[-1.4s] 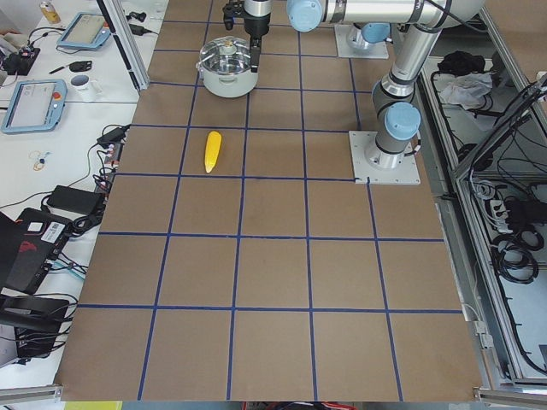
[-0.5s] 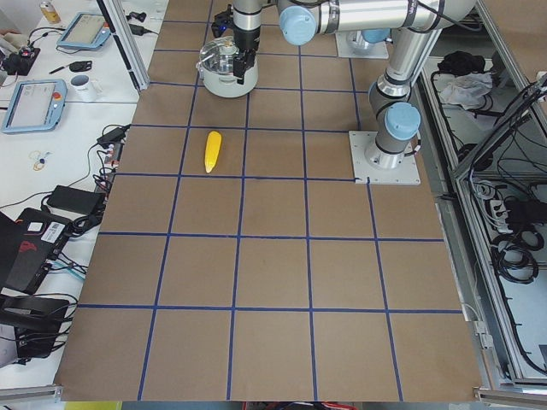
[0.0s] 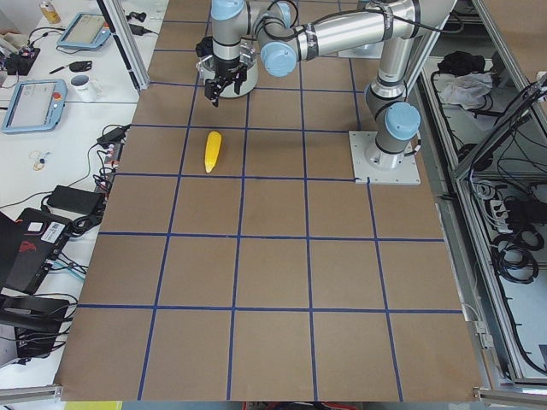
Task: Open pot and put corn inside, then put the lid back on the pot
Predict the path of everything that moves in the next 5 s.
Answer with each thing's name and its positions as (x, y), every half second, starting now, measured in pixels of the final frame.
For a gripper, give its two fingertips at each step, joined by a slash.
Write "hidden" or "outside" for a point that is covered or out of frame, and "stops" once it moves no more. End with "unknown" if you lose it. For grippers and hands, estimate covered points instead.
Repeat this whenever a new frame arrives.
yellow corn cob: (213, 151) (213, 151) (213, 151) (213, 151) (213, 151) (212, 152) (211, 152) (212, 128) (213, 103) (215, 79) (221, 63)
robot's left gripper: (218, 105)/(237, 93) (200, 119)/(224, 113) (198, 131)/(222, 129) (197, 142)/(220, 142) (199, 147)/(222, 147) (202, 151)/(224, 151) (208, 154)/(218, 154) (202, 147)/(213, 147) (202, 121)/(211, 123) (210, 83)/(219, 85) (219, 56)/(227, 58)
robot's right gripper: outside (235, 23)/(241, 14) (228, 45)/(234, 34) (224, 52)/(228, 40) (223, 53)/(227, 41) (223, 54)/(227, 43) (224, 56)/(227, 47) (224, 52)/(226, 46) (230, 28)/(232, 21) outside outside

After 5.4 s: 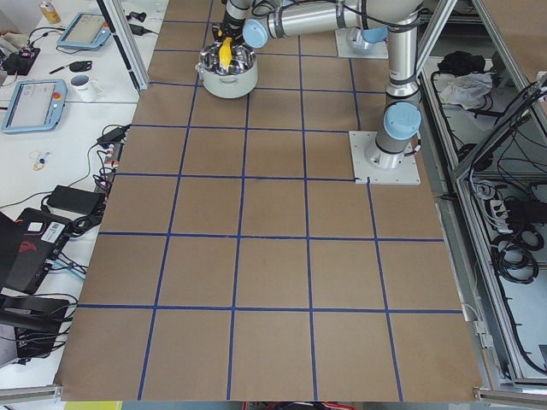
yellow corn cob: (226, 50) (226, 52) (226, 54) (225, 58) (223, 63) hidden hidden hidden hidden (223, 66) (223, 66)
robot's left gripper: (220, 51)/(228, 53) (223, 51)/(231, 52) (219, 55)/(228, 56) (215, 49)/(233, 51) (210, 47)/(231, 48) (192, 101)/(209, 89) (210, 113)/(214, 95) (237, 96)/(233, 78) (243, 87)/(240, 71) (253, 84)/(250, 67) (258, 80)/(254, 62)
robot's right gripper: outside outside outside outside outside outside (232, 15)/(234, 8) (225, 40)/(228, 34) (225, 48)/(228, 42) (226, 51)/(228, 45) (225, 53)/(228, 47)

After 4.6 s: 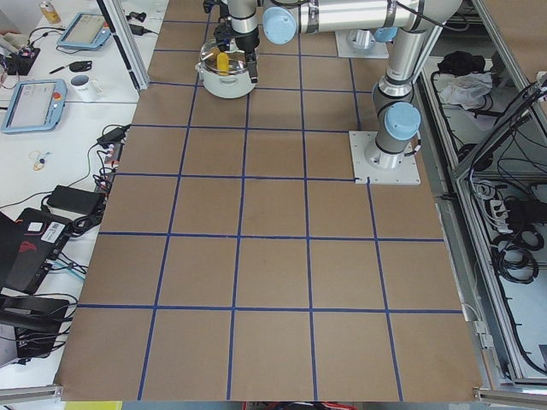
robot's left gripper: (254, 83)/(251, 66) (258, 78)/(255, 61) (260, 74)/(257, 57) (260, 75)/(257, 57) (261, 75)/(258, 58) (259, 78)/(258, 61) stops

